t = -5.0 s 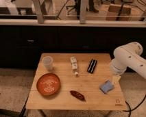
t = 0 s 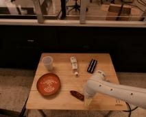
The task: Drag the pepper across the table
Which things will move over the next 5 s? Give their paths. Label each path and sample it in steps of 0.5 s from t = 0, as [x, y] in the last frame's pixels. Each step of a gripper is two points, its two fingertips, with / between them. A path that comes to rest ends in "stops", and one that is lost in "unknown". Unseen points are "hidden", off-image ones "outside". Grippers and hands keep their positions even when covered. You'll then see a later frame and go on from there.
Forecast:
robot's right gripper: [85, 106]/[81, 89] [84, 107]/[80, 90] [85, 107]/[81, 90] [85, 107]/[81, 90] [85, 107]/[81, 90] [85, 107]/[82, 91] [86, 108]/[82, 91] [86, 108]/[83, 91] [86, 109]/[83, 92] [87, 109]/[83, 92] [87, 109]/[84, 92]

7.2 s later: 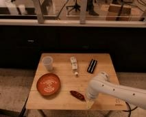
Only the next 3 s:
robot's right gripper: [86, 109]/[84, 92] [83, 108]/[81, 91] [80, 107]/[78, 90] [77, 107]/[75, 91] [80, 107]/[77, 90] [80, 107]/[77, 90] [81, 107]/[78, 90]

